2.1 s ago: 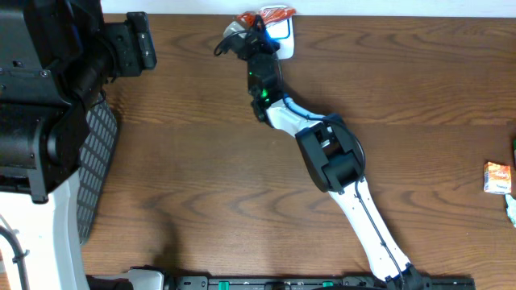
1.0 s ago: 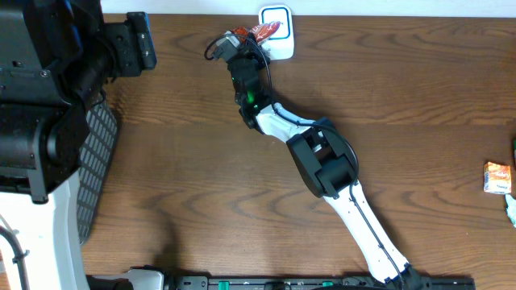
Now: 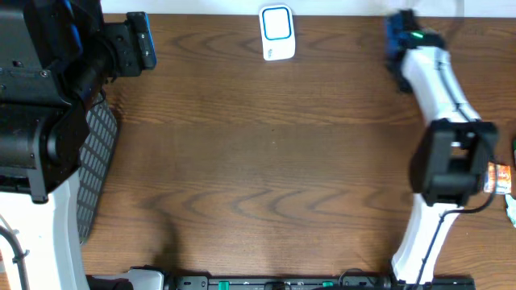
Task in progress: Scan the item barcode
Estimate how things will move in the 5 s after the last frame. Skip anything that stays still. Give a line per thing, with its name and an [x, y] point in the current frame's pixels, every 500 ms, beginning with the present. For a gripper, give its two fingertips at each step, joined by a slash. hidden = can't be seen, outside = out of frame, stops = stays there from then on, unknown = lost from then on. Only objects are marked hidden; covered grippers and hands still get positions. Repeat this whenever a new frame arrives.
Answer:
robot's right gripper: [443, 87]/[443, 87] [484, 134]/[510, 139] [485, 87]/[485, 87] [491, 36]/outside [501, 193]/outside [508, 215]/outside [403, 159]/[470, 149] [378, 158]/[430, 150] [368, 169]/[412, 162] stops

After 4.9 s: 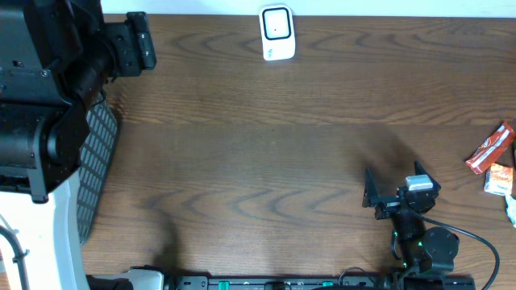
robot's left gripper: [87, 22]/[145, 22] [96, 10]/[154, 13] [99, 69]/[155, 74] [125, 149]/[167, 149] [126, 156]/[167, 155] stops

